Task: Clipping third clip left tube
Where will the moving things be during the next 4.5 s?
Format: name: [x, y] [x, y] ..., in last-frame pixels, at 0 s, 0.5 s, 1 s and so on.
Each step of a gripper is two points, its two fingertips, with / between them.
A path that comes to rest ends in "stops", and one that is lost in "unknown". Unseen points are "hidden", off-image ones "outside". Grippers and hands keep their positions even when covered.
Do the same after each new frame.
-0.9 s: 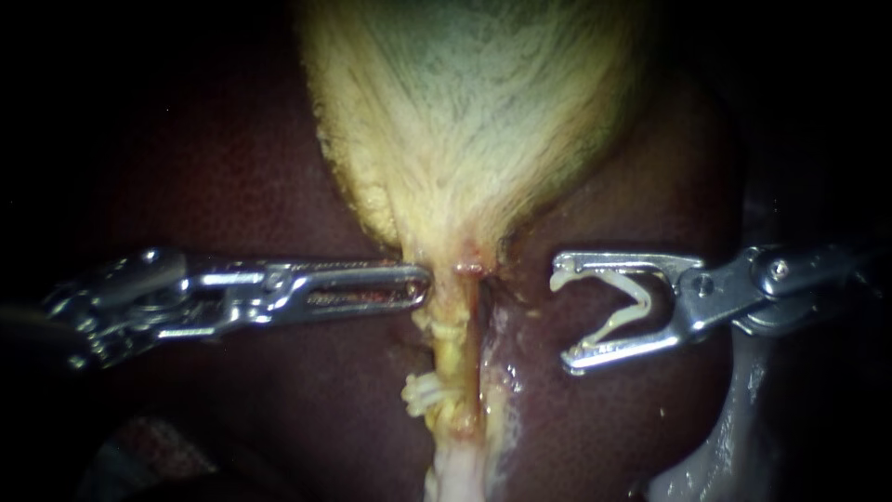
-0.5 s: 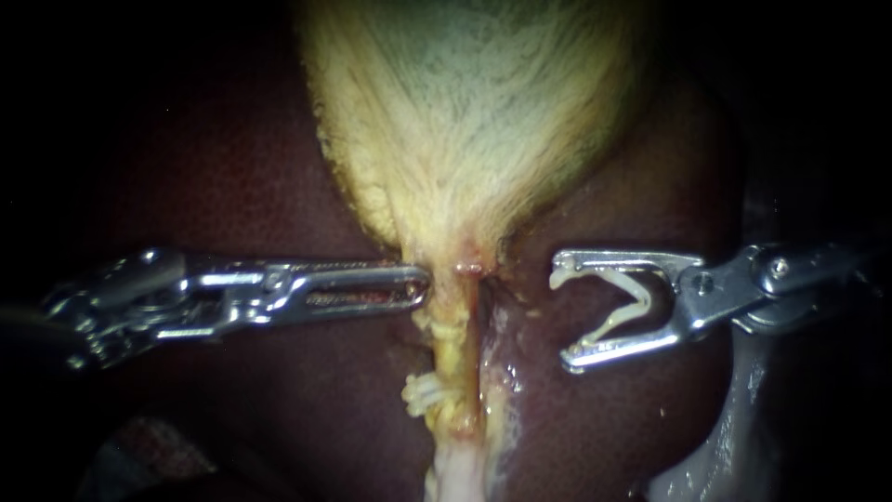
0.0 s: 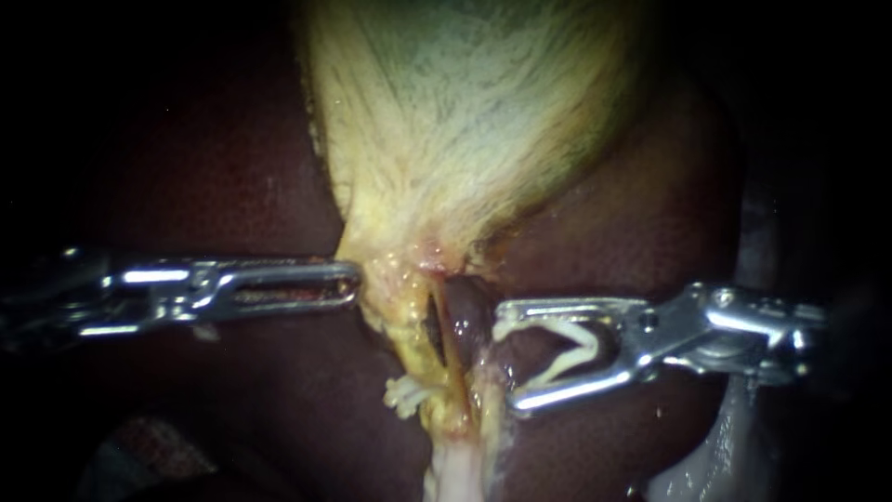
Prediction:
white surgical clip: [555, 349] [473, 352] [455, 353] [431, 362] [419, 368] [412, 373] [405, 375] [402, 368] stops
yellowish duct tube: [417, 349] [407, 351] [403, 353] stops
left gripper: [360, 276]/[357, 287] [348, 281]/[345, 292] [346, 288]/[343, 298] [351, 291]/[348, 302] [355, 291]/[352, 303] [357, 291]/[355, 303] stops
right gripper: [498, 310]/[513, 404] [424, 320]/[429, 399] [406, 322]/[418, 394] [392, 330]/[389, 402] [382, 338]/[378, 409] [372, 345]/[374, 414] [365, 351]/[370, 416] [361, 348]/[364, 403] [359, 351]/[361, 390] [358, 363]/[362, 381]

